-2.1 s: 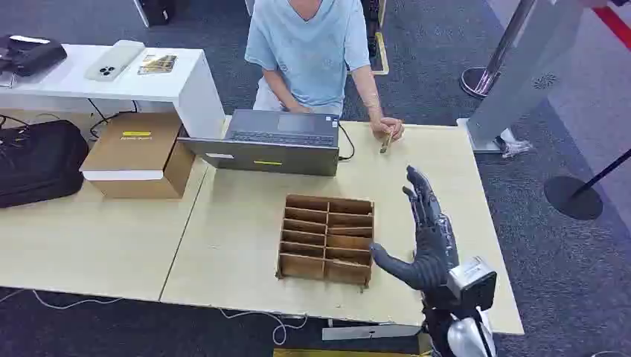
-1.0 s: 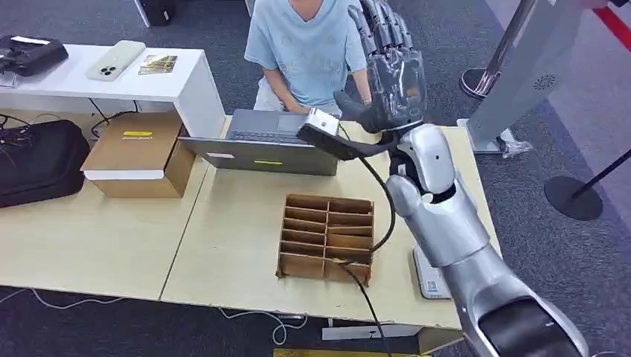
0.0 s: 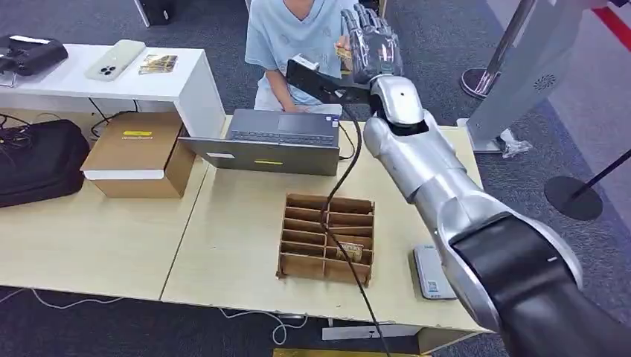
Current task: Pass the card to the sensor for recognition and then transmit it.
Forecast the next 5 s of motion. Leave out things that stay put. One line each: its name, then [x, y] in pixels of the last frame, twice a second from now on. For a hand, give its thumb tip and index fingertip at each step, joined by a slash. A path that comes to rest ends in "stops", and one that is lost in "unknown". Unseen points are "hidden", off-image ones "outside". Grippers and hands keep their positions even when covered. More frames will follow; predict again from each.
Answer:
gold patterned card: [346, 54] [353, 59] [353, 53] [359, 43] [388, 43] [438, 69] [476, 139] [466, 206] [446, 223] [447, 227] [456, 235]
five-fingered robot hand: [330, 77]/[345, 12] [333, 75]/[355, 14] [347, 61]/[353, 36] [358, 48]/[363, 31] [389, 46]/[397, 29] [441, 66]/[452, 56] [479, 136]/[491, 128] [468, 203]/[478, 195] [447, 220]/[455, 211] [447, 225]/[456, 217] [455, 234]/[465, 228]
human hand on the right: [341, 51]/[345, 41] [344, 61]/[352, 49] [345, 54]/[353, 42] [353, 51]/[361, 42] [367, 73]/[376, 67] [377, 114]/[387, 109] [379, 130]/[390, 125] [377, 131]/[387, 126] stops

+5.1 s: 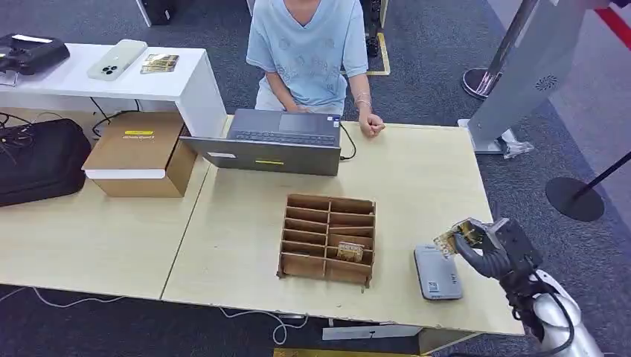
gold patterned card: [457, 237] [458, 246] [460, 253] [452, 255] [442, 251] [441, 251] [441, 253] [440, 253] [441, 248] [445, 210] [436, 139]
five-fingered robot hand: [456, 236]/[466, 230] [458, 243]/[466, 237] [460, 251]/[468, 244] [452, 252]/[462, 245] [443, 249]/[453, 242] [442, 250]/[451, 243] [442, 251]/[451, 245] [441, 251]/[450, 246] [442, 245]/[450, 238] [447, 211]/[454, 200] [437, 143]/[444, 128]

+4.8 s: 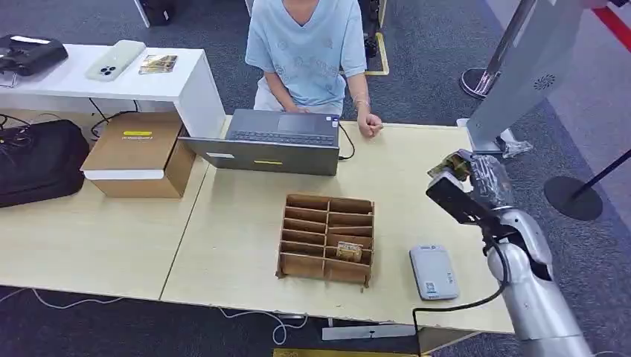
gold patterned card: [448, 168] [408, 106] [362, 78] [339, 76] [335, 78] [335, 79] [333, 79] [327, 61] [337, 81] [367, 123] [375, 127]
five-fingered robot hand: [449, 172]/[456, 158] [410, 110]/[414, 94] [363, 83]/[363, 64] [342, 82]/[339, 63] [338, 83]/[335, 64] [334, 88]/[329, 57] [332, 93]/[342, 36] [357, 76]/[390, 15] [395, 122]/[436, 79] [413, 187]/[461, 136] [400, 243]/[444, 187]
human hand on the right: [372, 131]/[381, 127] [371, 131]/[380, 127] [367, 129]/[376, 127] [353, 117]/[362, 117] [331, 94]/[338, 92] [327, 90]/[334, 87] [328, 90]/[336, 87] [325, 68]/[333, 68] [337, 87]/[345, 92] [361, 123]/[372, 128] [373, 126]/[384, 125]
human hand on the left: [306, 112]/[302, 120] [305, 113]/[301, 121] [301, 115]/[296, 123] [295, 118]/[289, 126] stops

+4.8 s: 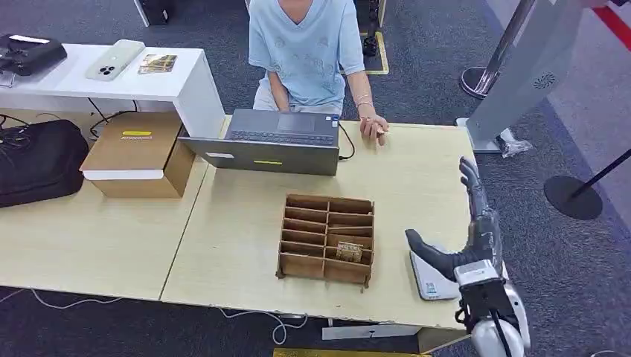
five-fingered robot hand: [409, 232]/[462, 178] [387, 261]/[416, 201] [367, 276]/[384, 212] [364, 279]/[379, 216] [362, 283]/[376, 221] [355, 288]/[368, 228] [350, 290]/[361, 232] [349, 289]/[359, 233] [350, 291]/[357, 234] [351, 288]/[357, 235] [354, 273]/[358, 252]

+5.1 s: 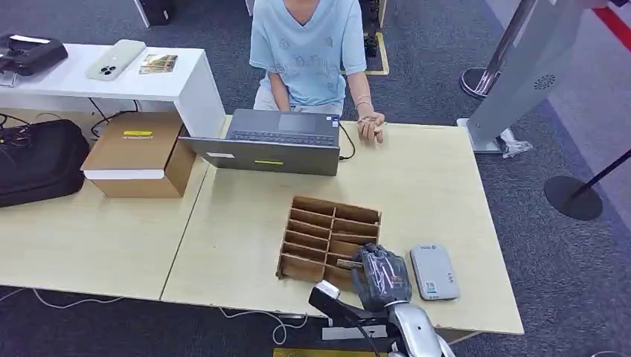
gold patterned card: [350, 263] [351, 261] [348, 260] [350, 259] [354, 261] [357, 264] [355, 261] [351, 251] [342, 244] [339, 221] [333, 177]
five-fingered robot hand: [355, 269]/[358, 257] [356, 267]/[357, 256] [351, 267]/[353, 256] [355, 266]/[358, 256] [358, 268]/[361, 257] [360, 270]/[363, 259] [359, 267]/[362, 257] [359, 256]/[360, 248] [352, 248]/[353, 240] [349, 226]/[350, 217] [343, 181]/[344, 171]

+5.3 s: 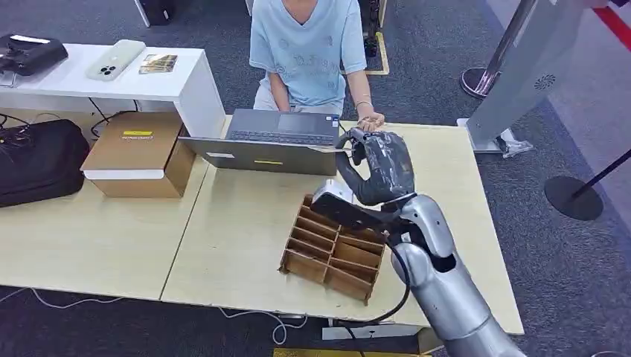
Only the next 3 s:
gold patterned card: [329, 150] [327, 112] [325, 87] [324, 87] [330, 90] [333, 93] [333, 96]
five-fingered robot hand: [340, 155]/[341, 143] [333, 118]/[335, 104] [326, 93]/[329, 77] [325, 92]/[327, 77] [331, 95]/[333, 81] [334, 96]/[340, 72] [331, 94]/[344, 54]
human hand on the right: [369, 122]/[380, 122] [368, 124]/[378, 124] [361, 128]/[374, 127] [352, 128]/[364, 128] [337, 112]/[343, 122] [329, 103]/[331, 118] [329, 101]/[330, 117]

